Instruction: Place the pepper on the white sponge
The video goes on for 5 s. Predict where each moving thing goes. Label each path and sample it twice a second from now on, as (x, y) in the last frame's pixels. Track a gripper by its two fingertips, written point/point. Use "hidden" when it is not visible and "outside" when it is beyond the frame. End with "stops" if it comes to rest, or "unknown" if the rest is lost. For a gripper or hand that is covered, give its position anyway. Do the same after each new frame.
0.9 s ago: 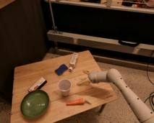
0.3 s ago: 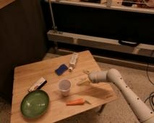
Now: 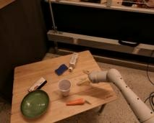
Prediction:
orange toy carrot: (77, 102) (77, 102) (77, 102) (77, 102) (77, 102) (77, 102) (77, 102) (77, 102) (77, 100) (84, 89) (86, 73)
robot's right gripper: (83, 72)/(78, 84) (83, 72)/(78, 84) (83, 72)/(78, 84) (88, 68)/(84, 82) (89, 69)/(87, 86) (87, 85)/(87, 104) (84, 92)/(83, 110) (81, 94)/(80, 106) (80, 97)/(80, 100) (89, 88)/(88, 90) (89, 70)/(89, 72)

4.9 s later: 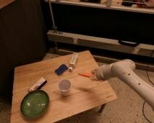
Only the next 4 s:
orange toy carrot: (88, 75) (75, 63) (67, 62) (62, 63) (61, 66) (60, 68) (60, 68) stops
robot's right gripper: (91, 73)/(91, 75) (78, 63)/(77, 65) (67, 60)/(66, 62) (65, 62)/(64, 64) (63, 66)/(63, 68) (63, 68)/(63, 70) (63, 65)/(62, 73) stops

